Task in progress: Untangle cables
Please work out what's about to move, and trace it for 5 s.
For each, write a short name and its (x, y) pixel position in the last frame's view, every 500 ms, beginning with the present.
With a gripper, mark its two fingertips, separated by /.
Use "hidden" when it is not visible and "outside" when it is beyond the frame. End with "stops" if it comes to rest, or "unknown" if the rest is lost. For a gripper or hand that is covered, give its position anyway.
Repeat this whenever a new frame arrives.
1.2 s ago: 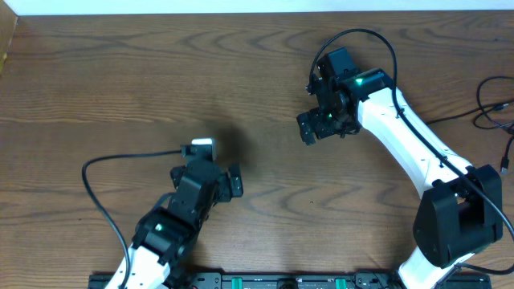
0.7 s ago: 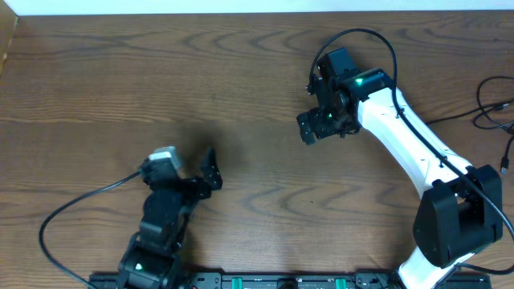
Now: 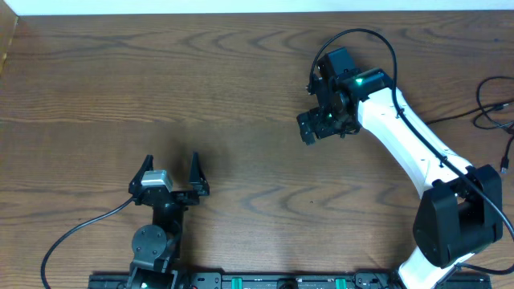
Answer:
robot's left gripper: (151, 155)/(194, 153) (146, 163)/(189, 159) (146, 163)/(189, 160) (145, 163)/(188, 160) (145, 162)/(189, 160) (140, 164)/(183, 159) stops
robot's right gripper: (303, 135)/(338, 124) (303, 135)/(338, 124) (303, 135)/(338, 124) (303, 135)/(338, 124) (303, 135)/(338, 124) (303, 135)/(338, 124) (303, 135)/(338, 124) (297, 135)/(332, 122) (288, 114)/(325, 100) (339, 123)/(378, 119) (359, 151)/(399, 149)

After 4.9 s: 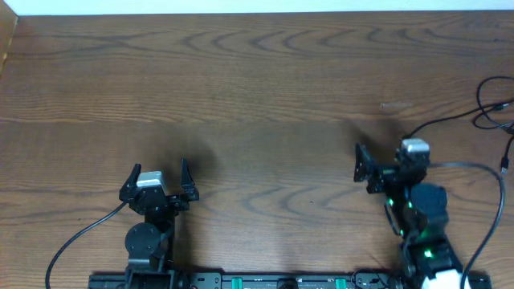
robot's right gripper: (358, 145)/(397, 143) (369, 158)/(409, 159) (383, 160)/(425, 162) (383, 161)/(429, 160) (385, 161)/(431, 160) (385, 161)/(431, 160) (391, 160)/(437, 161) stops

